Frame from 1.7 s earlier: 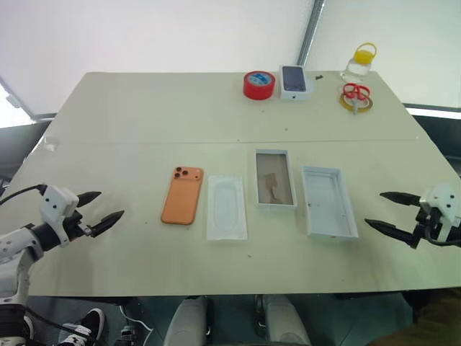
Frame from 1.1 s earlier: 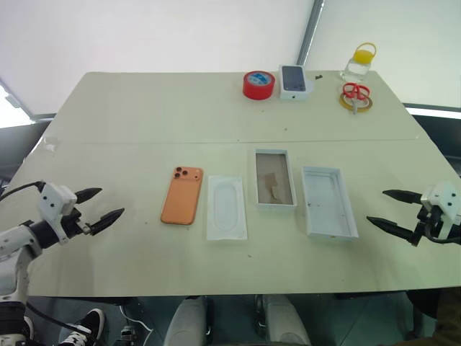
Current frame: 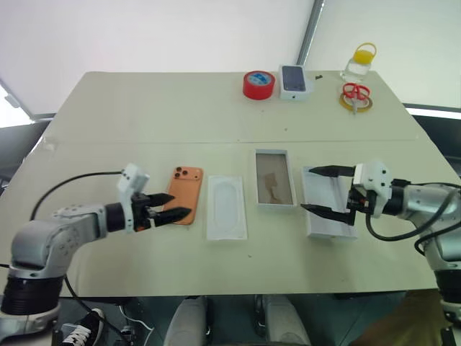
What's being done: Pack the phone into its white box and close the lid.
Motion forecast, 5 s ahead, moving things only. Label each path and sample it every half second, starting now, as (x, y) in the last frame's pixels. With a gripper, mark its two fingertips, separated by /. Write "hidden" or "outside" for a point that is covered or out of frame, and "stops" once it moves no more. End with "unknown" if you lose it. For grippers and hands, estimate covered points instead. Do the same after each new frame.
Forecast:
white insert tray: (226, 207) (226, 207) (226, 207) (227, 209) (223, 199) (219, 182) (225, 173) (230, 172) (241, 180) (247, 185) (245, 186)
white box base with brown interior: (275, 180) (275, 180) (275, 180) (275, 180) (275, 180) (275, 180) (261, 183) (247, 187) stops
left gripper: (175, 197)/(192, 210) (206, 201)/(216, 204) (222, 203)/(227, 201) (217, 205)/(221, 203) (212, 194)/(214, 193) (207, 177)/(209, 177) (211, 170)/(214, 169) (216, 168)/(219, 167) (229, 174)/(231, 173) (238, 174)/(243, 171) (210, 161)/(222, 164)
right gripper: (308, 170)/(300, 205) (304, 167)/(295, 202) (302, 166)/(292, 199) (303, 164)/(292, 198) (290, 170)/(281, 204) (270, 191)/(266, 210) (251, 205)/(250, 212) (245, 207)/(243, 216) (273, 192)/(271, 206) (282, 178)/(278, 192) (260, 173)/(258, 182)

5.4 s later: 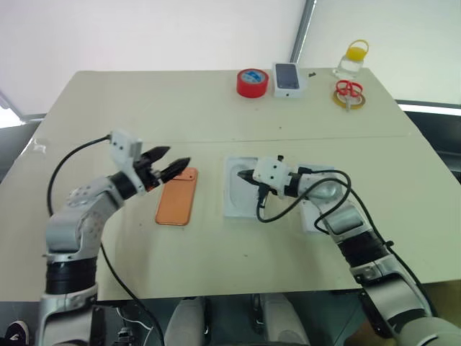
orange phone: (177, 195) (177, 195) (177, 195) (177, 195) (177, 195) (177, 195) (177, 194) (178, 192) (177, 183) (180, 175) (187, 168)
left gripper: (171, 147)/(191, 158) (154, 156)/(175, 166) (153, 174)/(170, 179) (152, 193)/(163, 192) (166, 194)/(177, 192) (174, 194)/(186, 191) (180, 194)/(192, 188) (182, 195)/(186, 194) (181, 187)/(184, 185) (185, 179)/(188, 177) (192, 173)/(195, 170)
right gripper: (237, 173)/(238, 175) (242, 183)/(243, 185) (228, 178)/(228, 180) (196, 186)/(196, 189) (194, 189)/(194, 191) (194, 189)/(194, 191) (194, 189)/(194, 191) (195, 187)/(194, 191) (197, 176)/(194, 192) (236, 206)/(235, 219) (239, 214)/(239, 219)

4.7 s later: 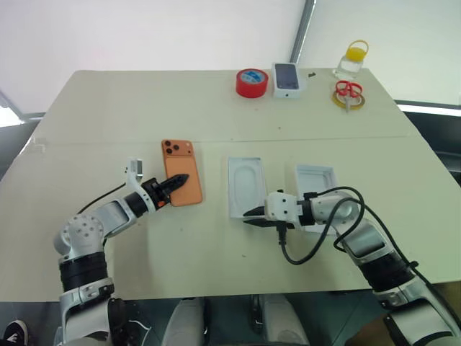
orange phone: (181, 172) (191, 165) (207, 165) (218, 174) (223, 181) (224, 182) (223, 184) (225, 184) (242, 187) (268, 192) (289, 195)
white insert tray: (246, 186) (243, 186) (230, 185) (224, 185) (223, 185) (223, 185) (223, 185) (226, 185) (243, 187) (269, 192) (290, 196)
white box base with brown interior: (246, 188) (243, 188) (230, 187) (224, 187) (223, 187) (223, 187) (223, 187) (226, 186) (243, 189) (269, 194) (290, 197)
white box lid with orange phone picture: (322, 200) (322, 200) (322, 200) (322, 200) (322, 200) (322, 200) (322, 200) (324, 201) (332, 203) (343, 205) (355, 208)
left gripper: (186, 177)/(189, 174) (195, 170)/(199, 168) (211, 170)/(214, 168) (222, 179)/(225, 177) (227, 182)/(233, 179) (226, 181)/(232, 178) (189, 169)/(196, 168) (191, 178)/(195, 179) (214, 187)/(217, 189) (243, 192)/(246, 193) (266, 195)/(269, 196)
right gripper: (243, 215)/(243, 221) (236, 214)/(236, 218) (225, 205)/(224, 227) (243, 193)/(241, 220) (255, 186)/(252, 211) (251, 184)/(248, 209) (253, 182)/(251, 194) (251, 179)/(250, 183) (264, 182)/(264, 184) (289, 189)/(289, 191) (309, 195)/(310, 197)

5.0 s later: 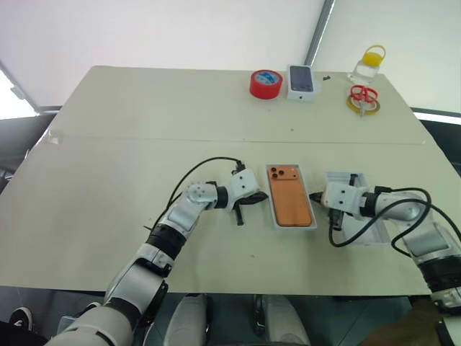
white box lid with orange phone picture: (355, 208) (360, 209) (376, 205) (384, 203) (386, 204) (387, 204) (384, 204) (367, 191) (305, 166) (254, 173) (251, 184)
left gripper: (266, 195)/(269, 196) (270, 192)/(273, 194) (258, 190)/(260, 191) (217, 165)/(229, 191) (214, 166)/(226, 193) (212, 168)/(224, 196) (213, 171)/(227, 200) (215, 171)/(229, 199) (216, 162)/(230, 188) (217, 160)/(230, 182) (234, 170)/(241, 180)
right gripper: (309, 195)/(310, 197) (316, 201)/(316, 203) (334, 197)/(335, 200) (357, 179)/(341, 205) (360, 181)/(345, 210) (359, 188)/(346, 212) (351, 203)/(346, 205) (346, 190)/(344, 190) (291, 167)/(289, 165) (246, 171)/(244, 169) (247, 175)/(244, 174)

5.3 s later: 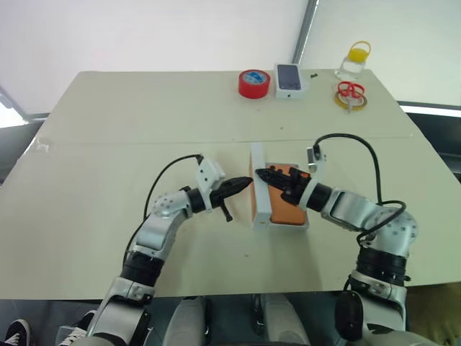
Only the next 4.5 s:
white box lid with orange phone picture: (260, 185) (271, 188) (278, 191) (286, 195) (290, 194) (291, 194) stops
left gripper: (251, 178)/(254, 180) (257, 182)/(260, 183) (259, 187)/(262, 188) (260, 192)/(263, 194) (263, 189)/(265, 190) (263, 186)/(266, 188) (264, 184)/(267, 185) (283, 163)/(287, 168) (242, 171)/(253, 186) (190, 162)/(207, 182)
right gripper: (258, 172)/(255, 171) (276, 175)/(274, 175) (292, 179)/(289, 180) (307, 183)/(305, 185) (312, 184)/(310, 184) (316, 184)/(314, 185) (319, 185)/(317, 186) (312, 179)/(308, 183) (314, 193)/(304, 206) (331, 187)/(315, 211)

